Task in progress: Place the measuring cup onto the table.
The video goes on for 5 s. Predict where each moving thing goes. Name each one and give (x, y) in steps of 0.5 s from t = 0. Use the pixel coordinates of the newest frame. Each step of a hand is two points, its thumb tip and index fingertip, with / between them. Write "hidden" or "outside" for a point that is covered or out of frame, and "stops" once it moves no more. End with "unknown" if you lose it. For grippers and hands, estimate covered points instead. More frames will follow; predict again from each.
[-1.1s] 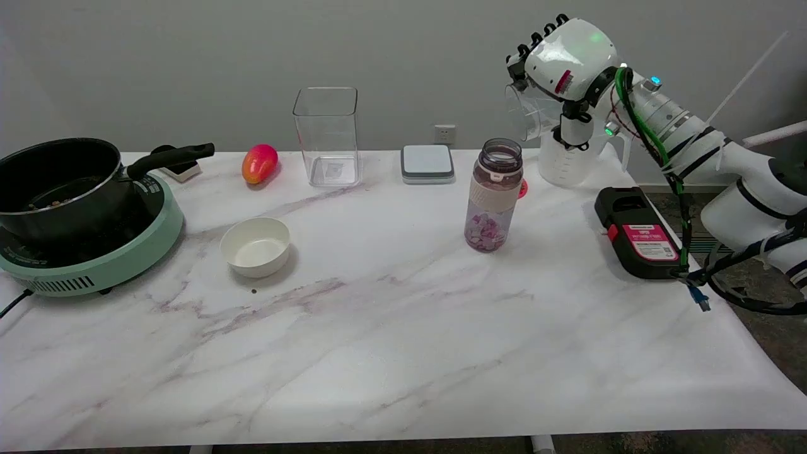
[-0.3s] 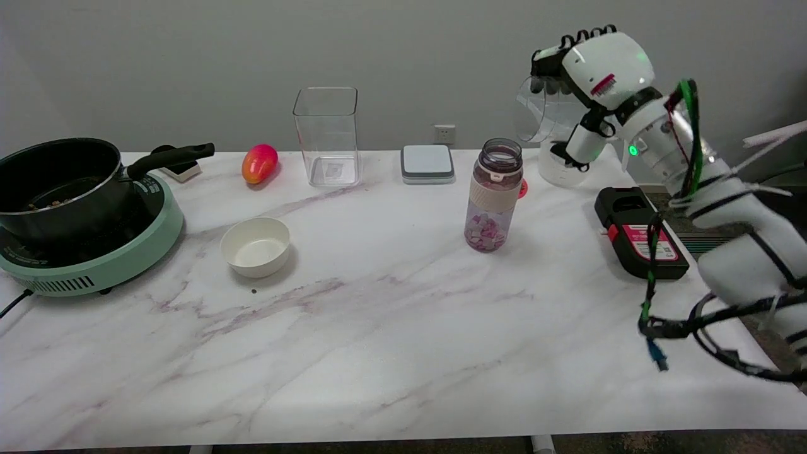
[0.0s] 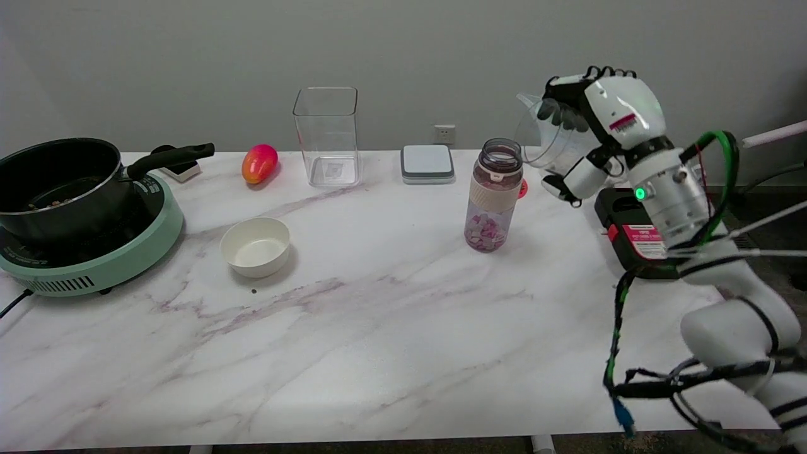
clear plastic measuring cup: (564, 144) (554, 189) (526, 251) (498, 274) (467, 272) (449, 265) (444, 269) (445, 276) (446, 281) (449, 284) (449, 288)
white and black robot hand: (543, 180)/(541, 116) (517, 218)/(536, 151) (480, 279)/(509, 208) (456, 308)/(477, 233) (434, 312)/(447, 232) (423, 305)/(429, 229) (419, 307)/(424, 232) (421, 310)/(424, 238) (421, 301)/(426, 243) (427, 300)/(430, 245) (432, 320)/(426, 232)

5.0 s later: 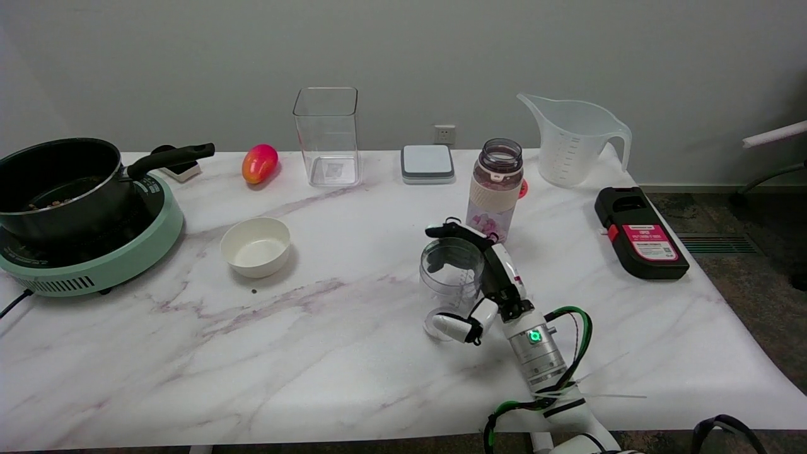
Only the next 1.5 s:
white and black robot hand: (432, 320)/(426, 232) (441, 328)/(429, 235) (458, 327)/(443, 232) (488, 323)/(471, 226)

